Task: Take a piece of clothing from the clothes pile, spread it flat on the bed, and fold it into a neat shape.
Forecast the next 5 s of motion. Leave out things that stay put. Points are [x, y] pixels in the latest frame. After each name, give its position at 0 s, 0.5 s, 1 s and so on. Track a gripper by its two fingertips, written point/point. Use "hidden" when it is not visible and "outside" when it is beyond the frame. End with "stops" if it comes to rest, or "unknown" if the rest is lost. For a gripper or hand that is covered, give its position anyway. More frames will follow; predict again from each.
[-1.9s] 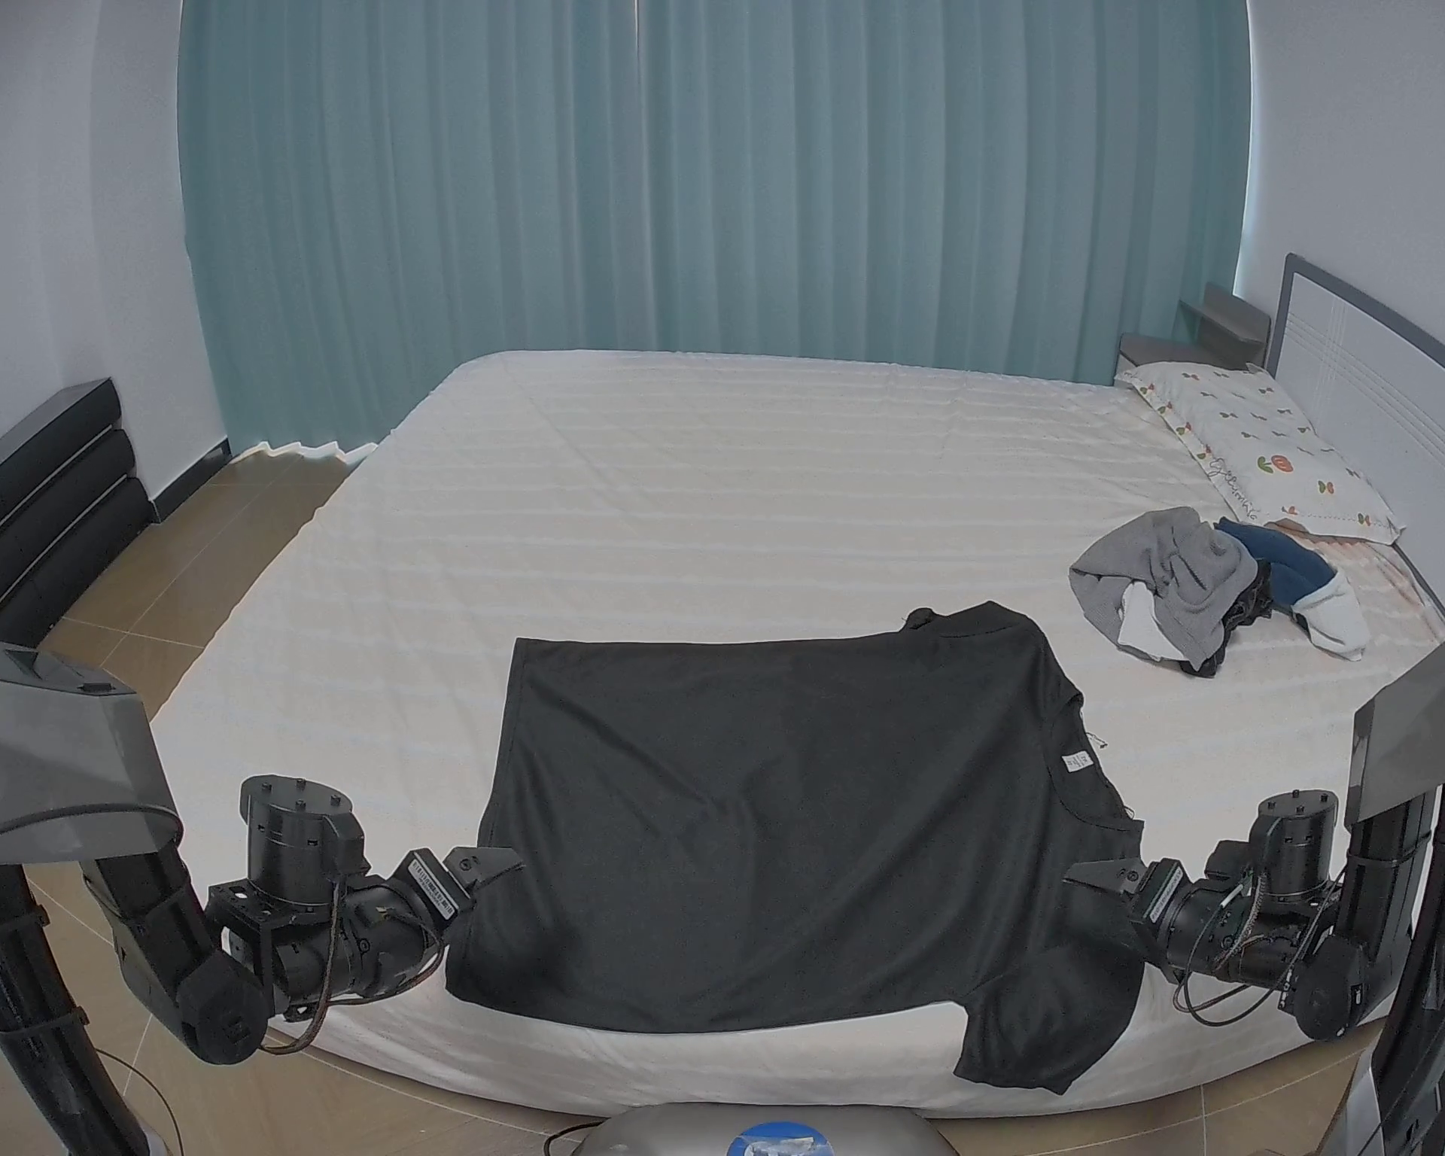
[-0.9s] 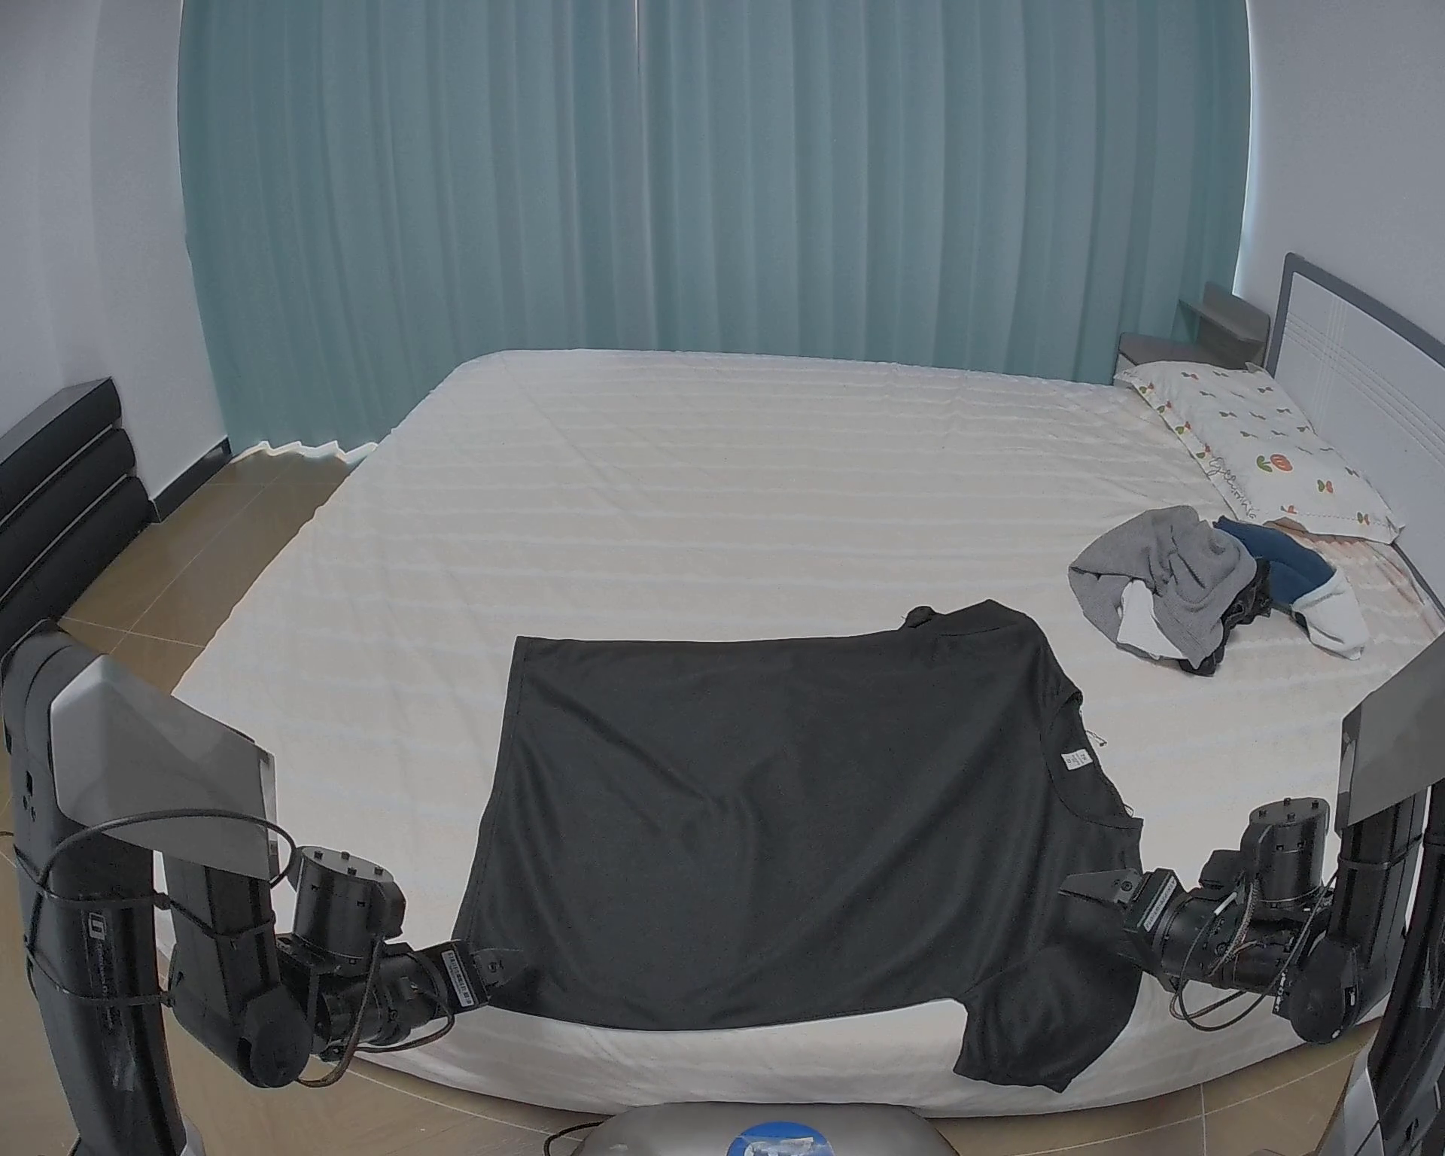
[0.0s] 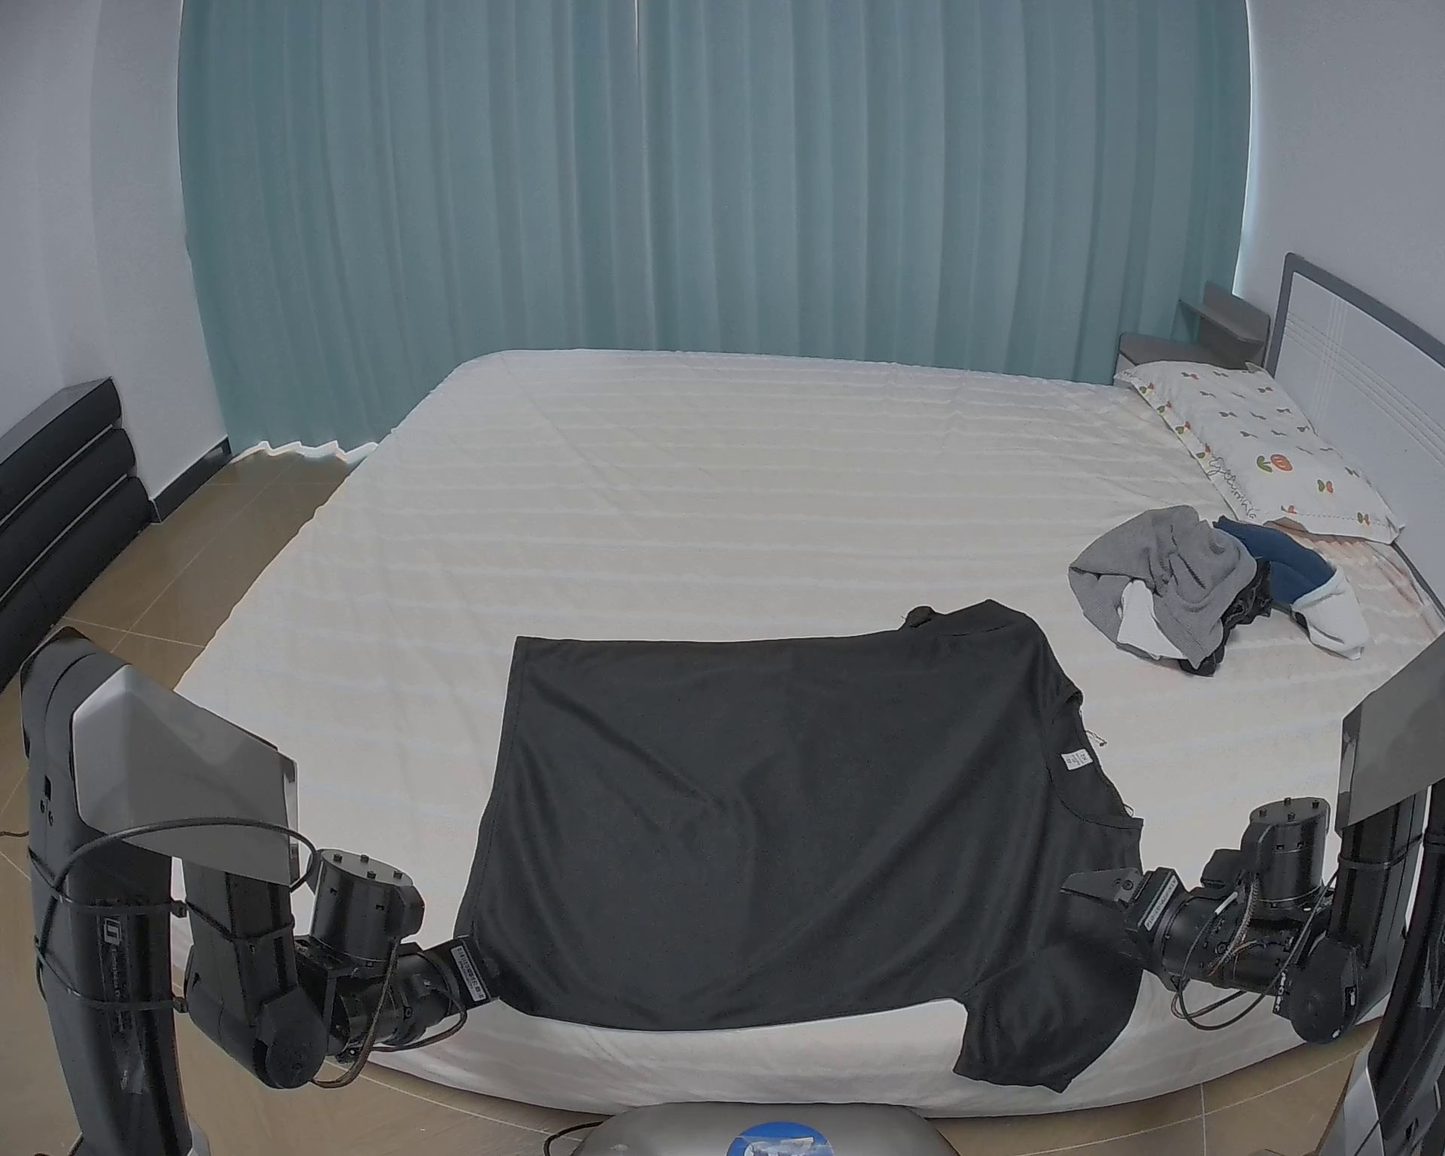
robot's left gripper: [474, 973]/[486, 968] [470, 959]/[475, 956] [465, 951]/[469, 947] [464, 949]/[469, 946] [463, 950]/[468, 946] [463, 950]/[468, 947] [463, 950]/[468, 947] [463, 950]/[468, 947] [462, 940]/[466, 936] [432, 951]/[437, 948] [418, 1013]/[424, 1012]
robot's right gripper: [1074, 874]/[1120, 934] [1116, 866]/[1175, 911] [1109, 896]/[1168, 940] [1127, 884]/[1132, 887] [1120, 838]/[1138, 855] [1098, 873]/[1155, 906] [1083, 936]/[1141, 958] [1100, 945]/[1117, 952] [1135, 956]/[1138, 957] [1149, 995]/[1152, 996] [1168, 1013]/[1172, 1014]

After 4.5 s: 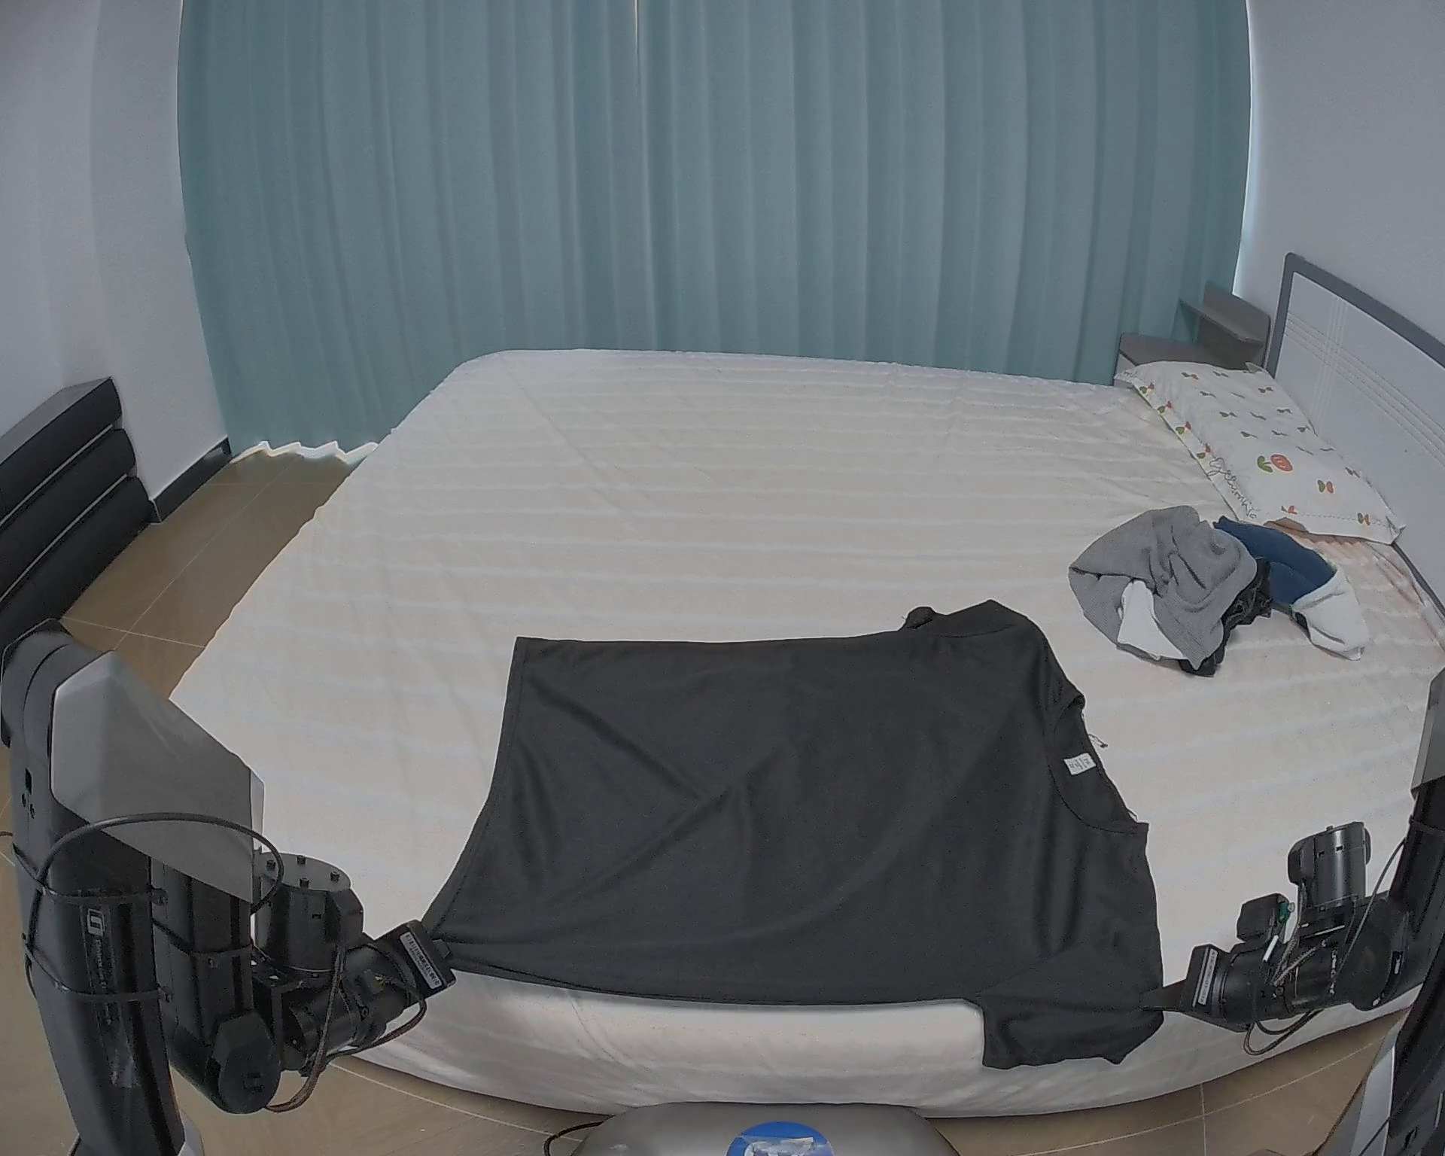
black T-shirt: [817, 829] [815, 853] [813, 878] [818, 901] [812, 857] [811, 843] stops
robot's left gripper: [432, 951]/[437, 948] [418, 1013]/[424, 1012] [401, 1043]/[407, 1043] [391, 1063]/[398, 1063] [396, 945]/[401, 943] [407, 927]/[412, 924] [427, 898]/[432, 895] [443, 874]/[448, 871] [453, 867]/[458, 863] [426, 895]/[486, 830] [438, 869]/[484, 787]
robot's right gripper: [1149, 995]/[1152, 996] [1168, 1013]/[1172, 1014] [1178, 1037]/[1182, 1037] [1196, 1048]/[1200, 1047] [1205, 935]/[1208, 936] [1191, 893]/[1195, 894] [1170, 854]/[1174, 855] [1139, 833]/[1143, 835] [1116, 844]/[1120, 845] [1088, 799]/[1148, 843] [1110, 775]/[1155, 839]

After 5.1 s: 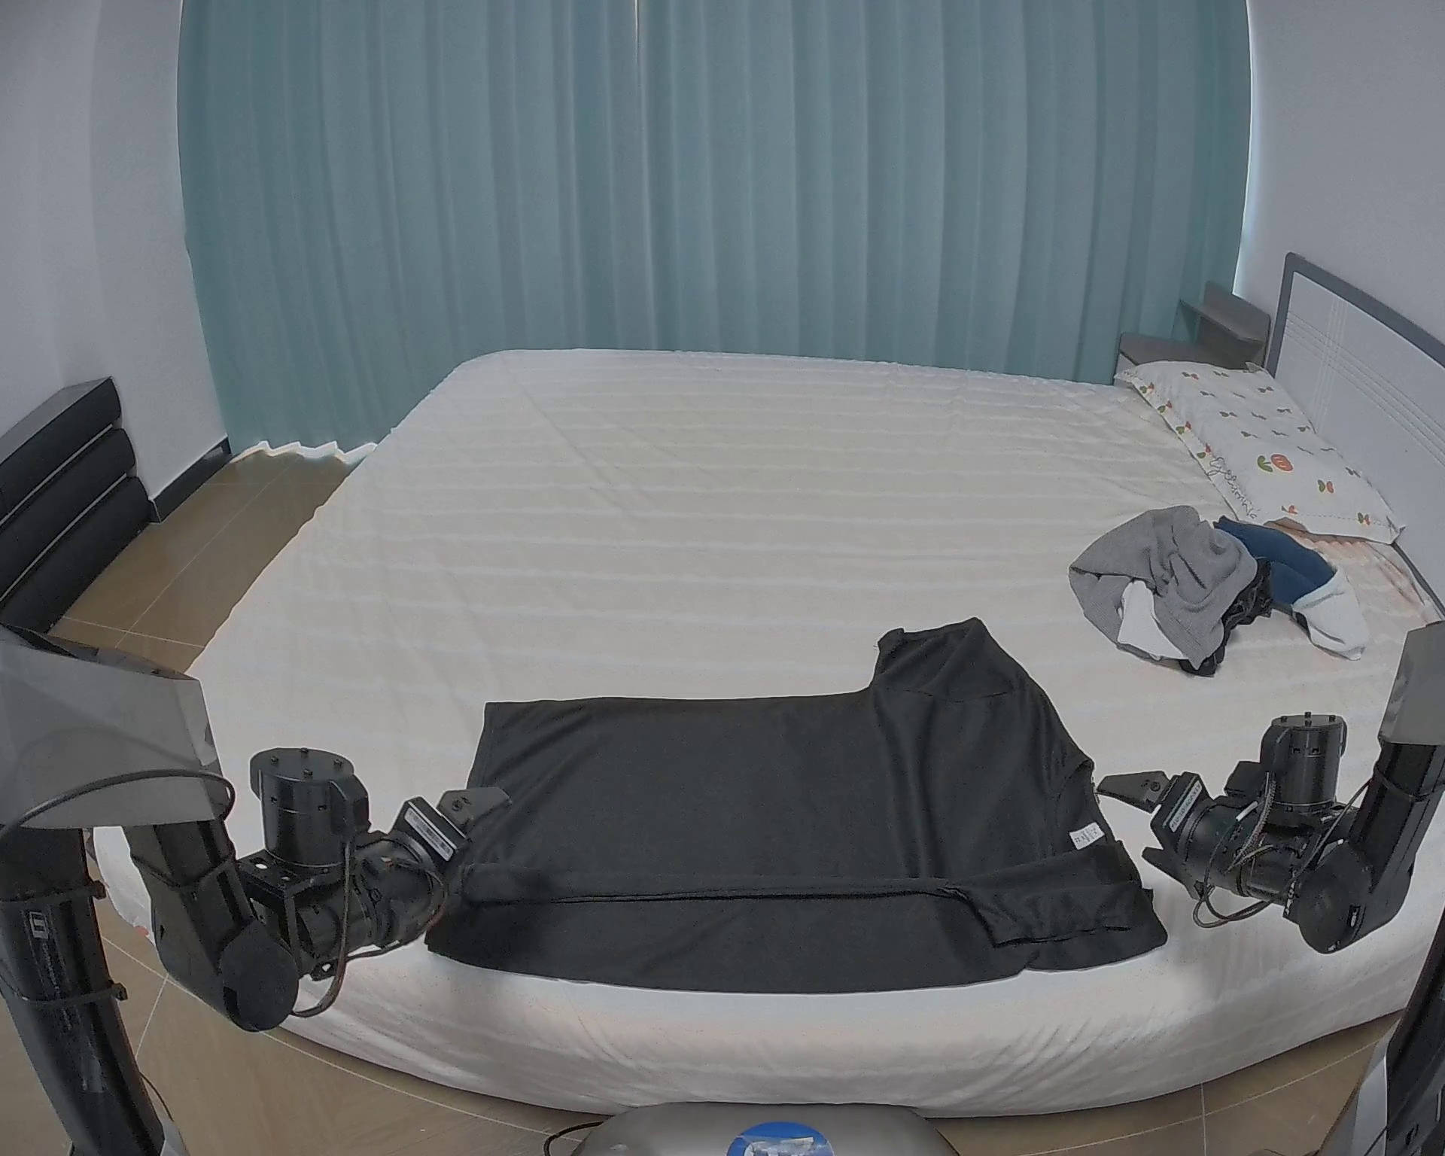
black T-shirt: [811, 835] [811, 835] [811, 835] [811, 835] [811, 835] [811, 835] [811, 847] [811, 871] stops
robot's left gripper: [460, 886]/[510, 806] [484, 909]/[550, 839] [471, 876]/[536, 807] [435, 803]/[472, 718] [406, 826]/[461, 751] [493, 864]/[563, 798] [523, 908]/[598, 844] [549, 949]/[632, 894] [537, 876]/[612, 813] [471, 857]/[535, 787] [454, 858]/[524, 790]
robot's right gripper: [1104, 778]/[1144, 846] [1087, 795]/[1128, 862] [1086, 794]/[1127, 861] [1085, 796]/[1125, 862] [1080, 805]/[1121, 872] [1064, 819]/[1108, 883] [1057, 828]/[1102, 891] stops

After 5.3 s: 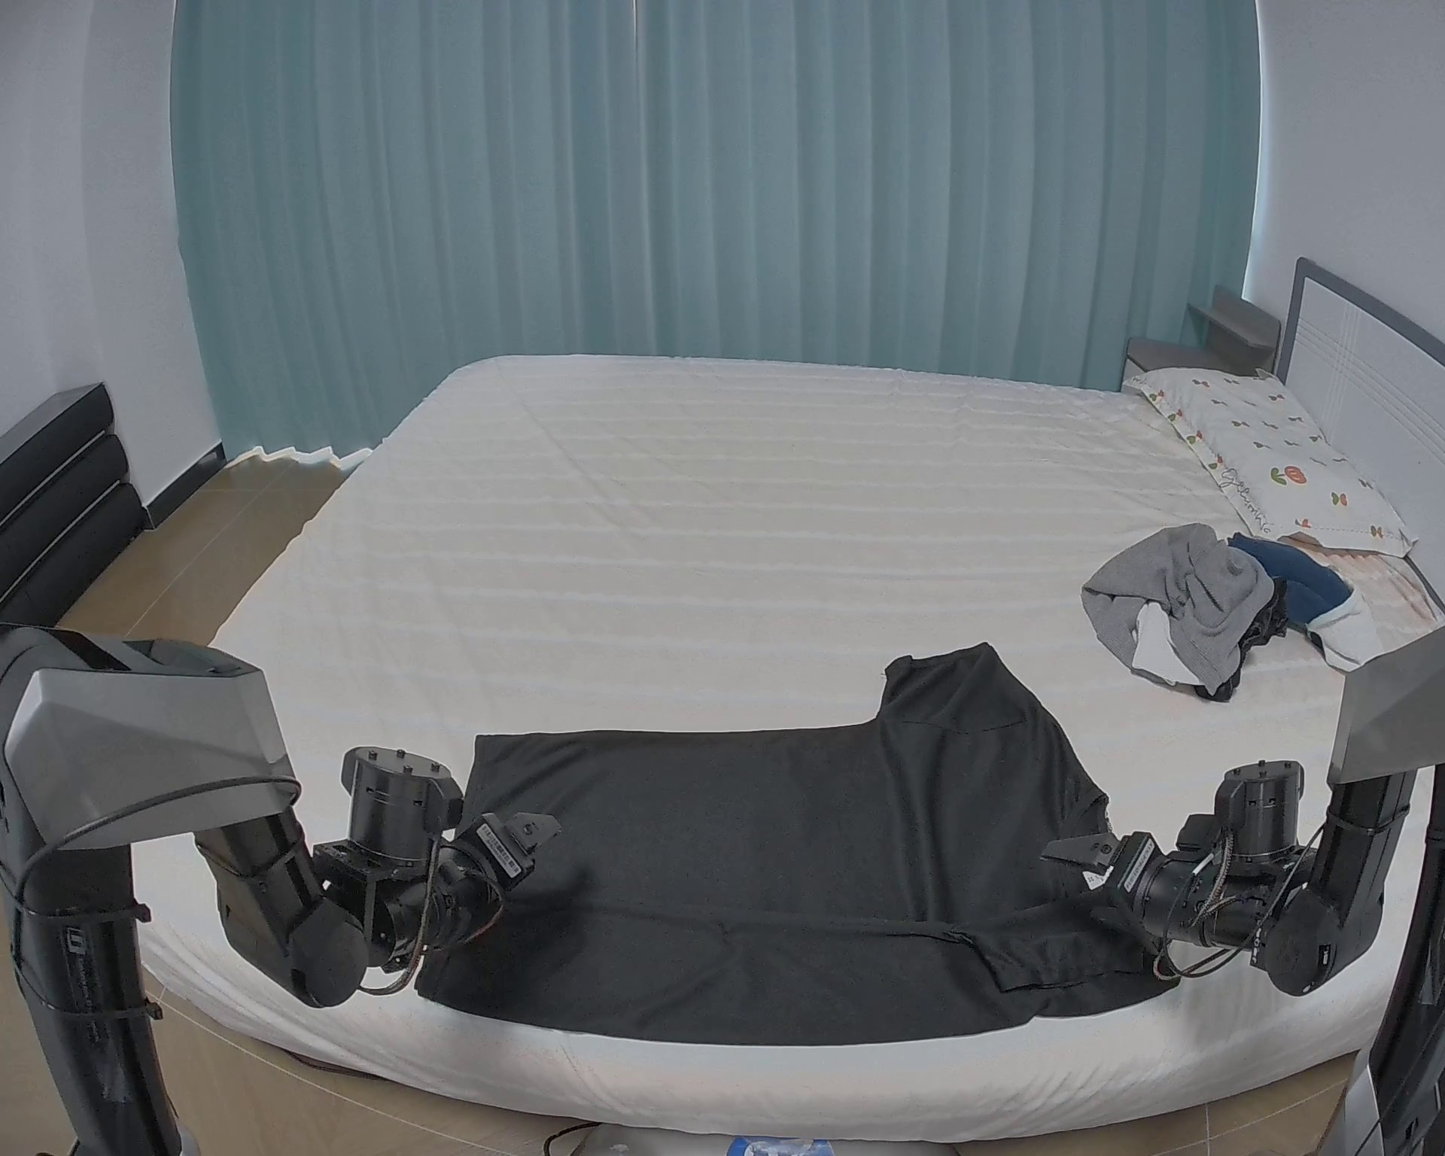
robot's left gripper: [481, 889]/[555, 827] [447, 888]/[514, 823] [426, 883]/[489, 815] [427, 889]/[490, 821] [426, 890]/[490, 822] [427, 891]/[491, 823] [427, 888]/[491, 820] [427, 885]/[490, 817] [428, 880]/[488, 807] [439, 879]/[501, 806] [428, 844]/[487, 767]
robot's right gripper: [1050, 842]/[1096, 902] [1054, 834]/[1105, 892] [1097, 852]/[1158, 892] [1093, 903]/[1140, 924] [1133, 942]/[1137, 943] [1116, 920]/[1162, 929] [1120, 839]/[1175, 876] [1068, 853]/[1117, 902] [1086, 826]/[1130, 882] stops

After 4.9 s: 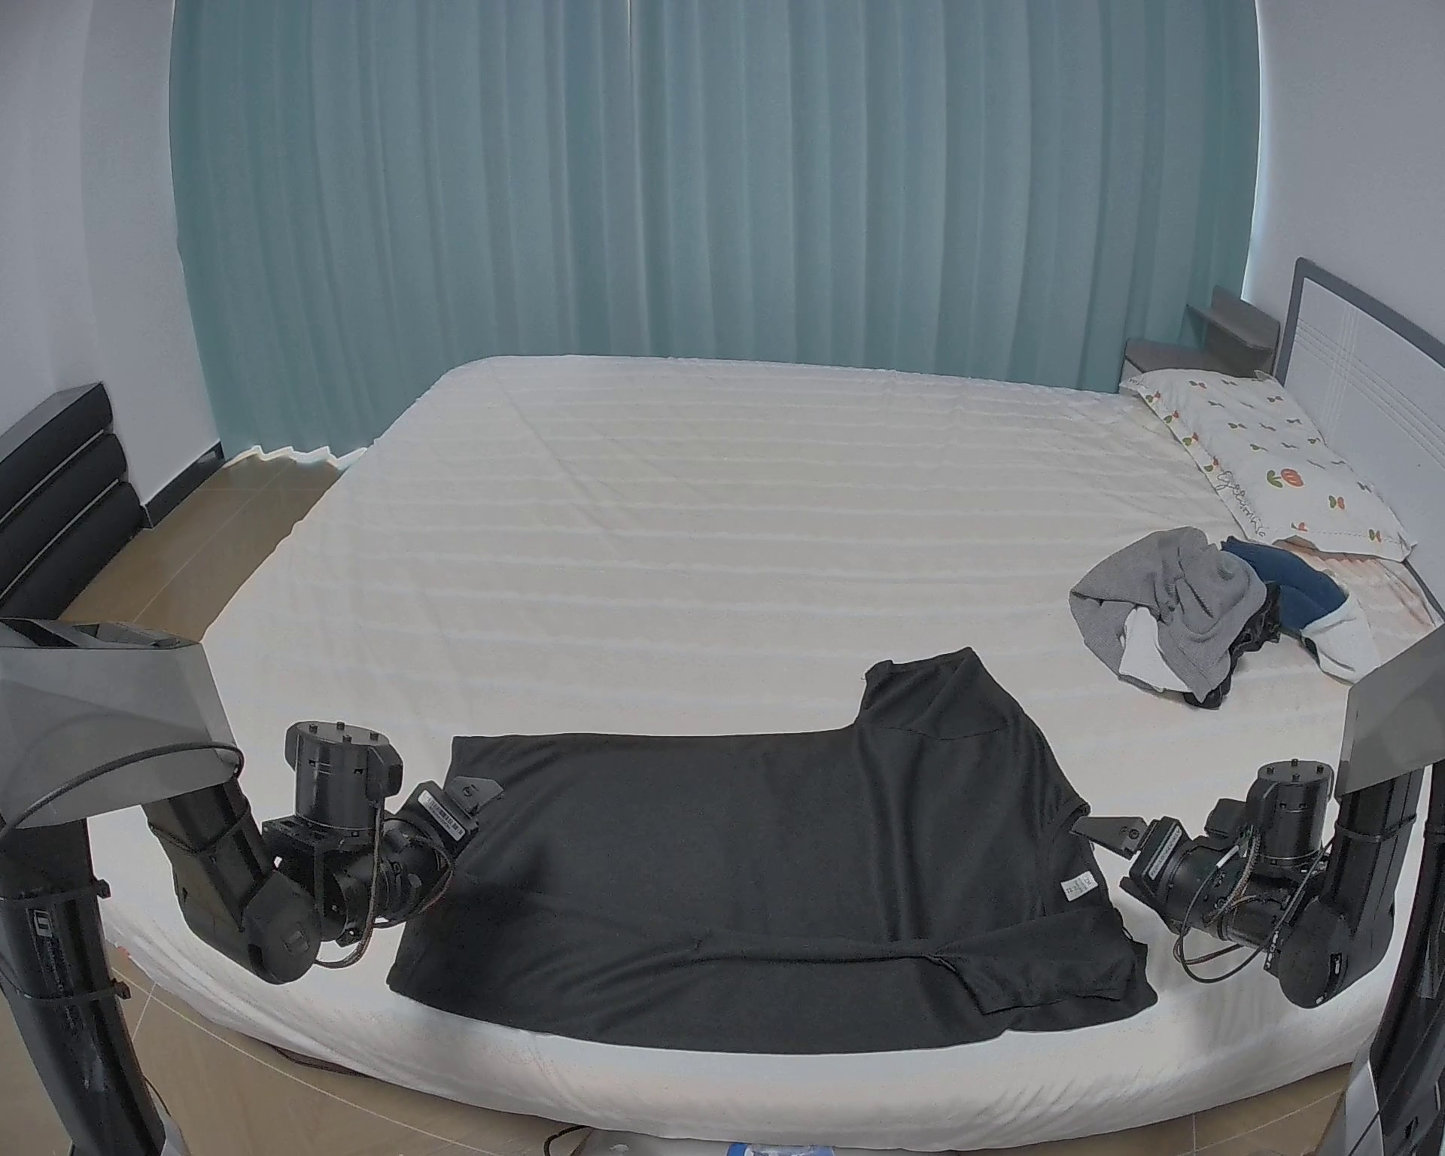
robot's left gripper: [432, 860]/[492, 784] [411, 823]/[466, 744] [414, 798]/[473, 724] [429, 759]/[496, 700] [440, 741]/[505, 693] [452, 750]/[489, 724] [460, 732]/[464, 729] [457, 737]/[460, 734] [456, 740]/[459, 737] [455, 740]/[458, 737] [436, 718]/[440, 715]
robot's right gripper: [1081, 817]/[1125, 873] [1067, 831]/[1113, 885] [1060, 841]/[1107, 894] [1057, 849]/[1104, 901] [1053, 854]/[1101, 906] [1051, 856]/[1099, 908] [1049, 795]/[1100, 844] [998, 692]/[1060, 737] [984, 676]/[1045, 712] [1013, 705]/[1017, 708] [1038, 675]/[1042, 677]

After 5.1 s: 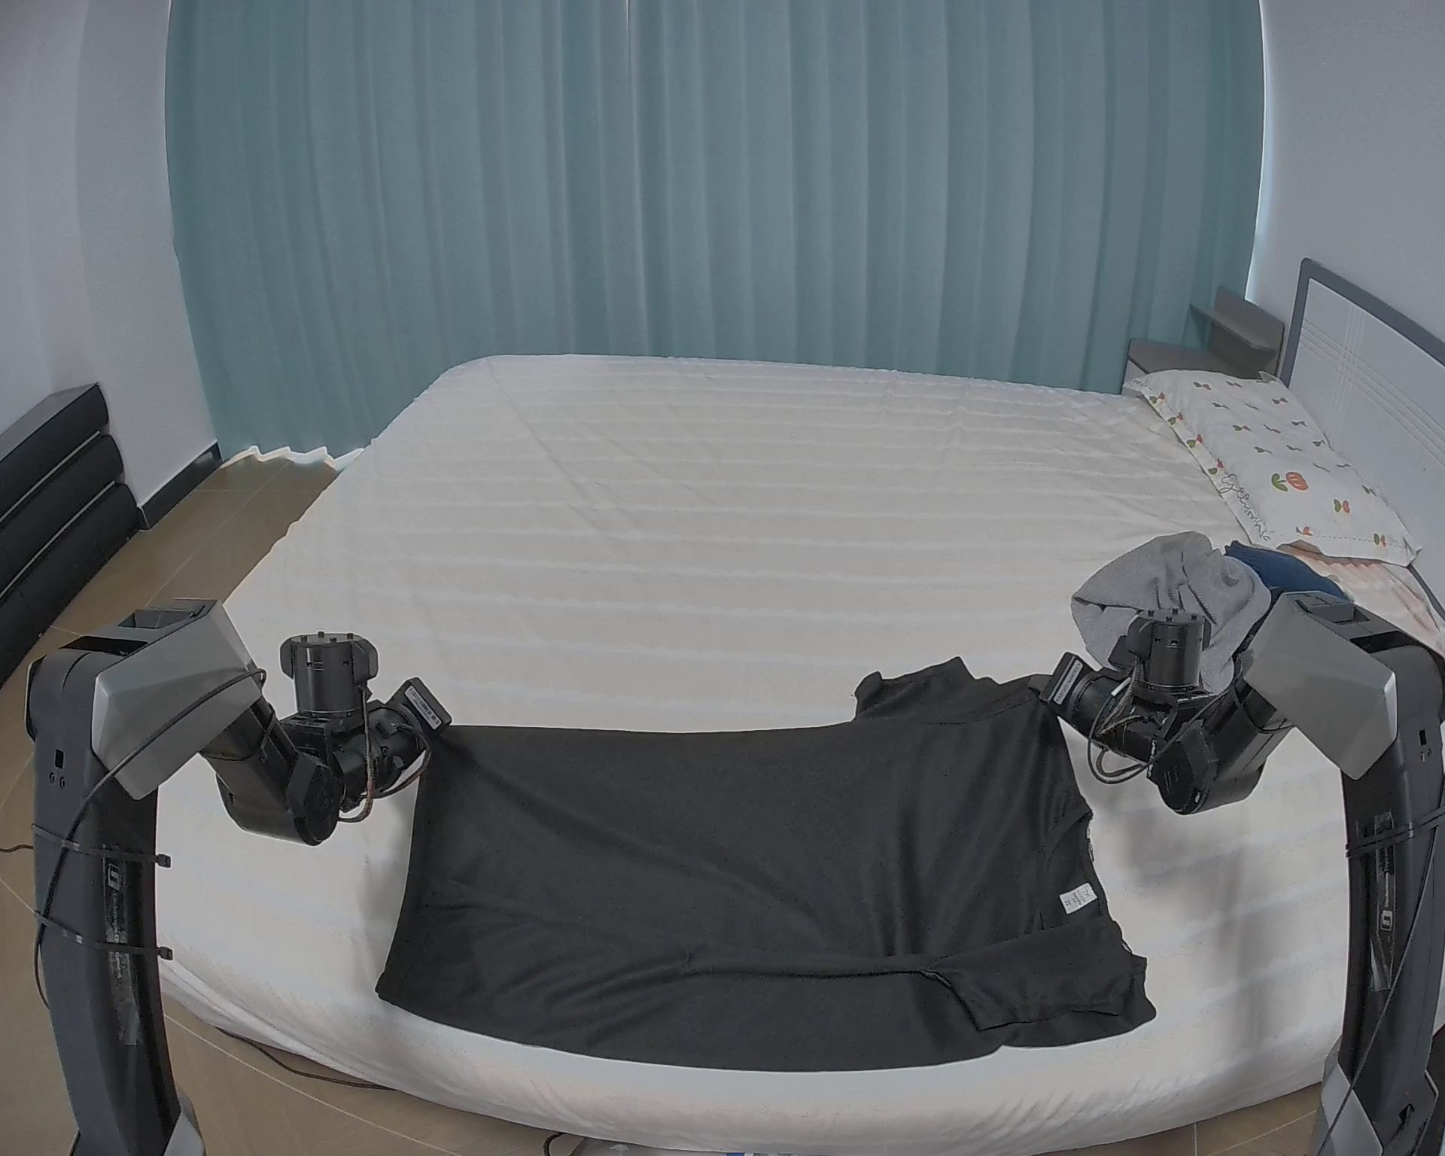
black T-shirt: [774, 885] [769, 880] [769, 877] [770, 876] [770, 896] [770, 915] [770, 935] stops
robot's left gripper: [434, 715]/[437, 711] [427, 703]/[431, 699] [424, 706]/[428, 703] [427, 713]/[431, 710] [422, 714]/[426, 711] [410, 768]/[414, 766] [408, 846]/[413, 844] [384, 885]/[454, 866] [355, 838]/[428, 793] [391, 837]/[458, 785] [427, 825]/[464, 797]
robot's right gripper: [1043, 671]/[1046, 673] [1061, 674]/[1064, 677] [1064, 678]/[1067, 681] [1083, 667]/[1086, 671] [1083, 680]/[1086, 683] [1097, 769]/[1100, 772] [1096, 875]/[1099, 876] [1075, 891]/[1112, 903] [1093, 790]/[1131, 839] [1089, 776]/[1128, 831] [1071, 791]/[1113, 844]

